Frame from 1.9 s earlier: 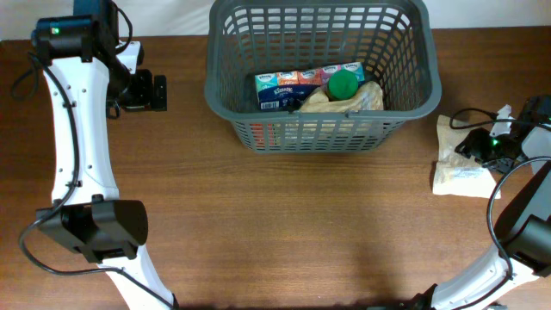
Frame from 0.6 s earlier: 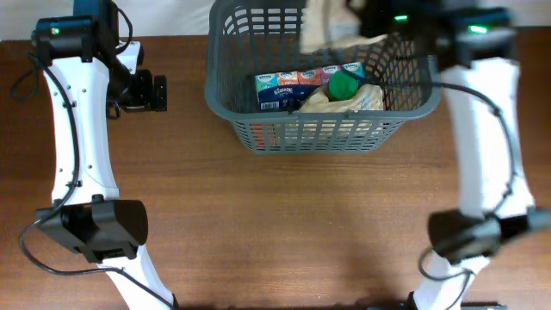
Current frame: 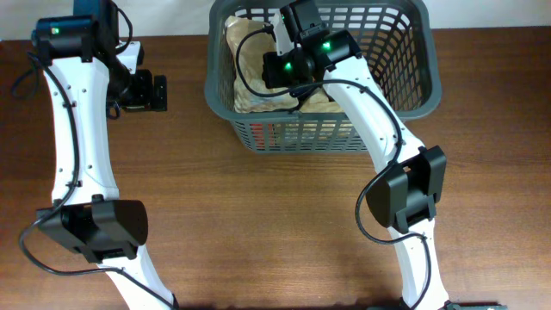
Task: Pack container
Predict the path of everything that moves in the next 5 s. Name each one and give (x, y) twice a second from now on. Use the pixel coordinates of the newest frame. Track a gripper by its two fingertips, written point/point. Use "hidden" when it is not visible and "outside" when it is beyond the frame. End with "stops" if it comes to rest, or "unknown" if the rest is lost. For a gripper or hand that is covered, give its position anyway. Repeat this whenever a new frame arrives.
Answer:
robot's left gripper: (118, 111)/(165, 108) (118, 111)/(165, 108) (118, 111)/(165, 108) (118, 111)/(165, 108) (118, 111)/(165, 108) (118, 111)/(165, 108) (118, 111)/(165, 108) (118, 111)/(165, 108) (118, 111)/(165, 108) (118, 111)/(165, 108) (125, 126)/(177, 127)
robot's right gripper: (266, 76)/(266, 76) (275, 62)/(309, 55) outside outside (449, 209)/(518, 203) (403, 170)/(454, 173) (411, 171)/(458, 177) (411, 183)/(456, 189) (404, 187)/(447, 194) stops

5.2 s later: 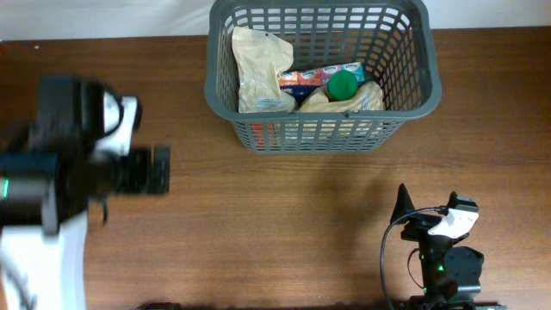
robot's left gripper: (109, 163)/(168, 165) (76, 139)/(144, 136) (109, 175)/(166, 170) (126, 187)/(177, 184) (134, 193)/(183, 190) stops

